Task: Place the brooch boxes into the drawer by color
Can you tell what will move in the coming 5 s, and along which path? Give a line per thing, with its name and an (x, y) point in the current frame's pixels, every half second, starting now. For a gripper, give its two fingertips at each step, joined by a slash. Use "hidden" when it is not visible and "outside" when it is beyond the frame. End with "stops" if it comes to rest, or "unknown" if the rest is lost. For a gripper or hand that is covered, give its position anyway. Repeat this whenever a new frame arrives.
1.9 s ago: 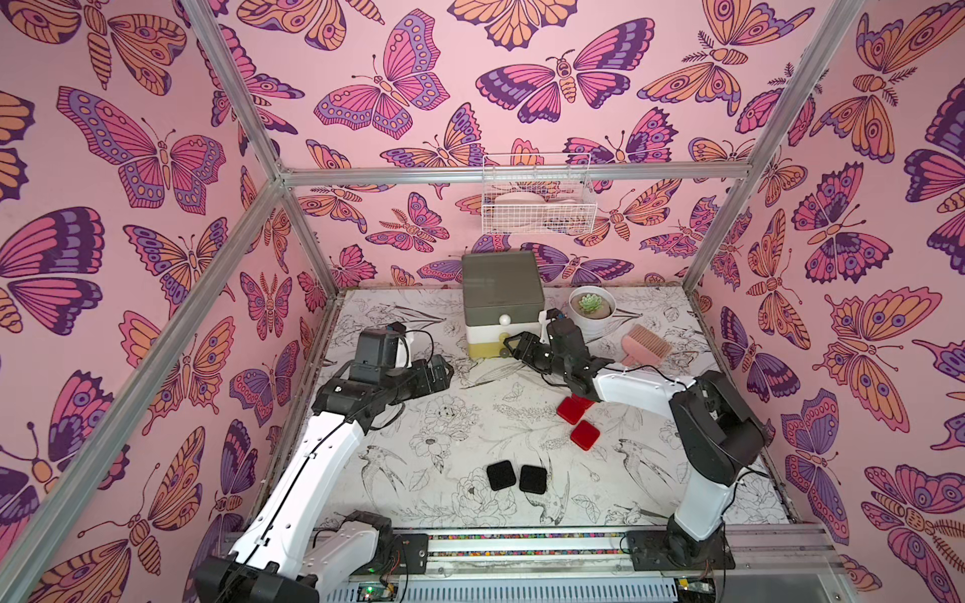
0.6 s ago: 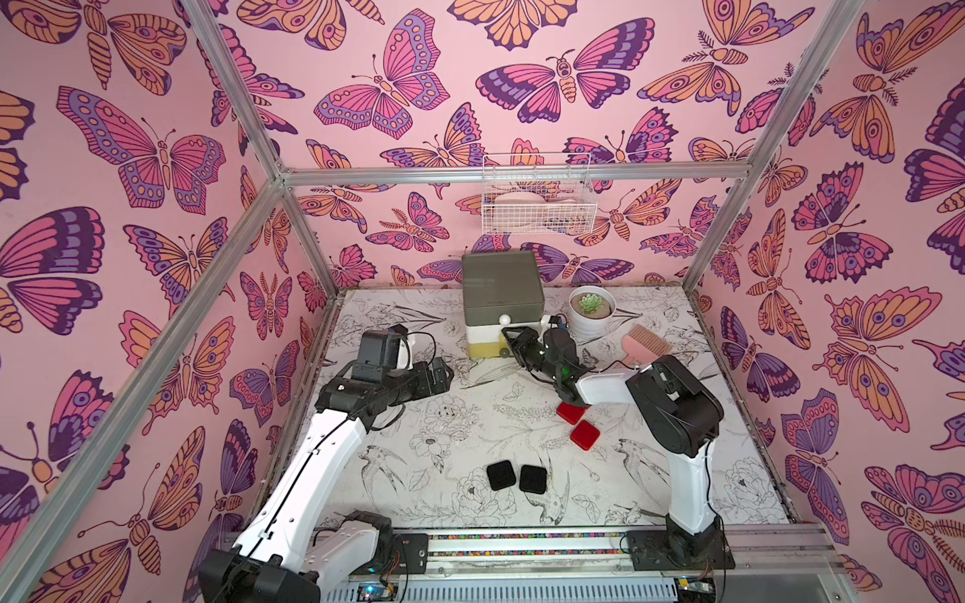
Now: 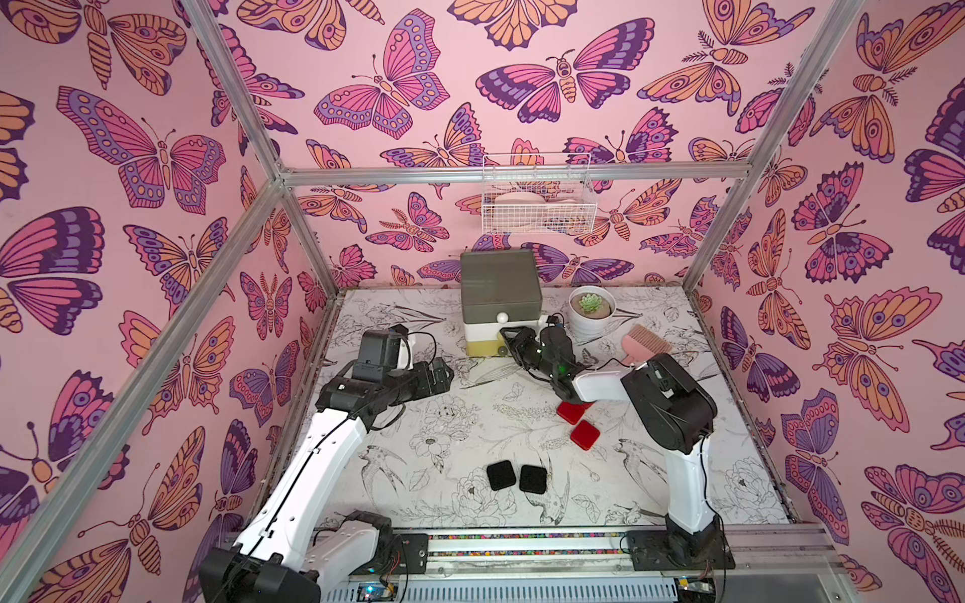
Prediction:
white drawer with yellow knob: (502, 330) (501, 330) (500, 333) (500, 341) (499, 346) stops
robot's right gripper: (501, 330)/(505, 340) (500, 331)/(502, 337) (500, 338)/(502, 344) (500, 356)/(503, 362) (500, 368)/(503, 374) (498, 373)/(502, 379) (499, 379)/(503, 384) (492, 385)/(501, 397) (506, 381)/(518, 393) (577, 410)/(603, 420) (583, 433)/(618, 439)

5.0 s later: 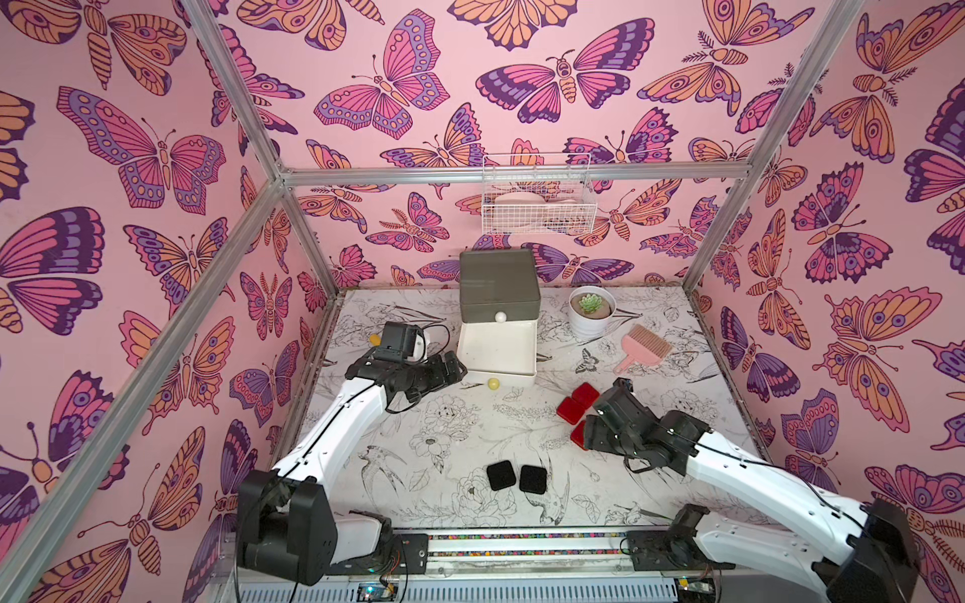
red brooch box: (585, 434) (585, 434) (585, 434) (585, 434) (585, 434) (585, 434) (587, 430) (590, 424) hidden (490, 350) (487, 353)
robot's left gripper: (436, 383)/(466, 369) (449, 381)/(479, 368) (445, 374)/(474, 361) (438, 373)/(468, 360) (435, 372)/(466, 360) (435, 375)/(465, 362) (434, 378)/(465, 365) (432, 378)/(463, 364) (417, 374)/(445, 357) (419, 381)/(446, 364) (420, 382)/(447, 365)
robot's right gripper: (584, 432)/(618, 438) (574, 426)/(609, 432) (567, 432)/(602, 436) (570, 434)/(601, 438) (570, 436)/(601, 439) (570, 436)/(603, 439) (568, 434)/(595, 436) (573, 409)/(601, 412) (508, 344)/(534, 344) (476, 351)/(501, 348) (470, 356)/(495, 352)

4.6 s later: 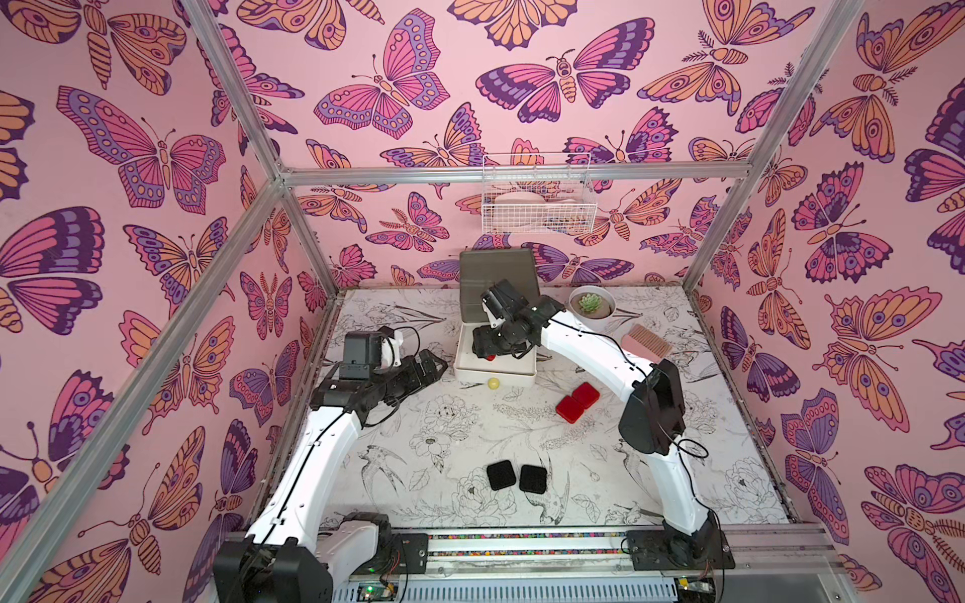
robot's right gripper: (474, 350)/(499, 347) (470, 357)/(495, 353) (469, 360)/(496, 356) (467, 358)/(501, 352) (485, 346)/(522, 340) (550, 388)/(590, 387) (565, 399)/(604, 409) (553, 397)/(589, 409) (552, 399)/(585, 412) (555, 404)/(583, 415) (558, 406)/(582, 415)

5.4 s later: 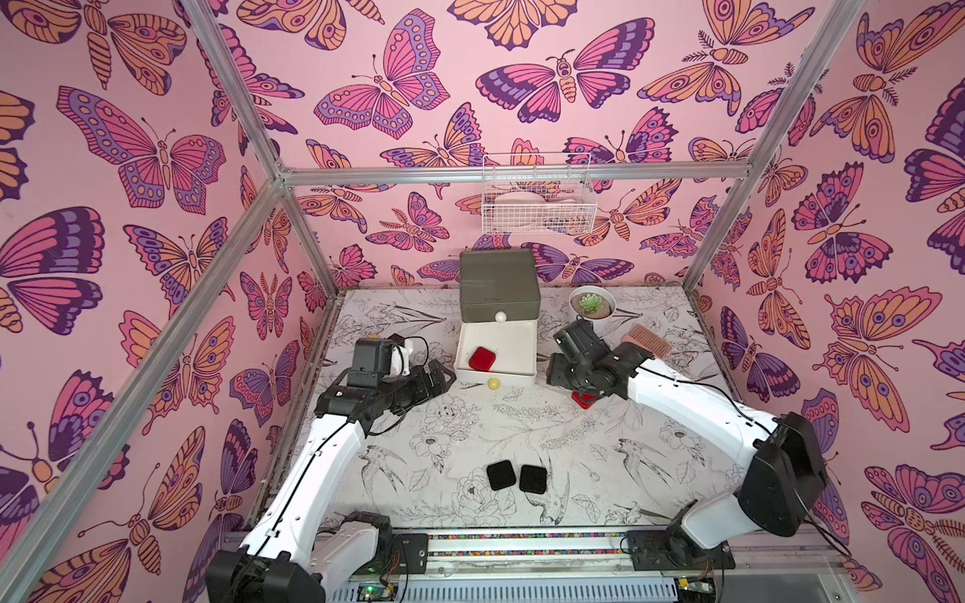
robot's right gripper: (549, 373)/(574, 379) (503, 351)/(529, 351) (504, 360)/(529, 359) (500, 364)/(527, 363) (497, 361)/(528, 360) (520, 347)/(555, 347) (583, 370)/(620, 380) (573, 392)/(610, 398) (571, 399)/(606, 404) (568, 393)/(597, 396) (571, 390)/(597, 393)

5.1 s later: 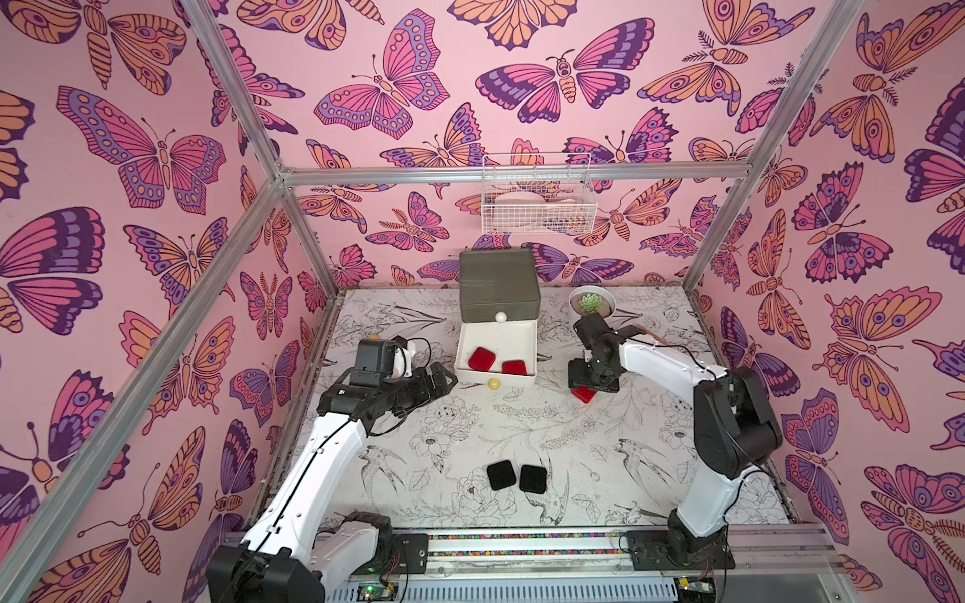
red brooch box: (584, 390) (555, 350) (516, 342) stops
robot's right gripper: (572, 386)/(598, 389) (540, 342)/(568, 343) (502, 337)/(528, 338) (500, 338)/(525, 339) (498, 336)/(529, 337) (497, 342)/(529, 341) (499, 377)/(520, 386) (485, 368)/(498, 379) (489, 378)/(504, 388) stops

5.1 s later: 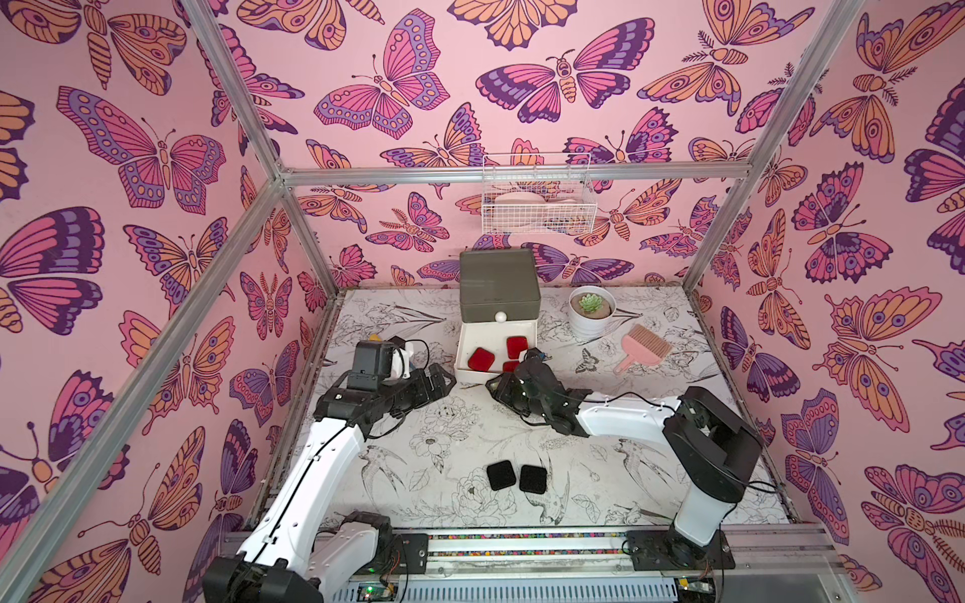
white drawer with yellow knob: (498, 353) (498, 353) (502, 350) (504, 343) (502, 337) stops
red brooch box: (481, 359) (481, 359) (486, 356) (488, 343) (485, 329) (484, 327) (484, 327) hidden hidden hidden hidden
red brooch box: (514, 368) (514, 368) (520, 362) (521, 346) (518, 330) (519, 327) (519, 327) hidden hidden hidden hidden
robot's right gripper: (487, 384)/(498, 392) (488, 384)/(496, 389) (497, 380)/(505, 385) (502, 364)/(510, 368) (497, 343)/(507, 349) (510, 349)/(520, 357) (537, 348)/(537, 348) (526, 336)/(526, 336) (523, 339)/(530, 349) (510, 348)/(514, 359) (503, 348)/(507, 360)

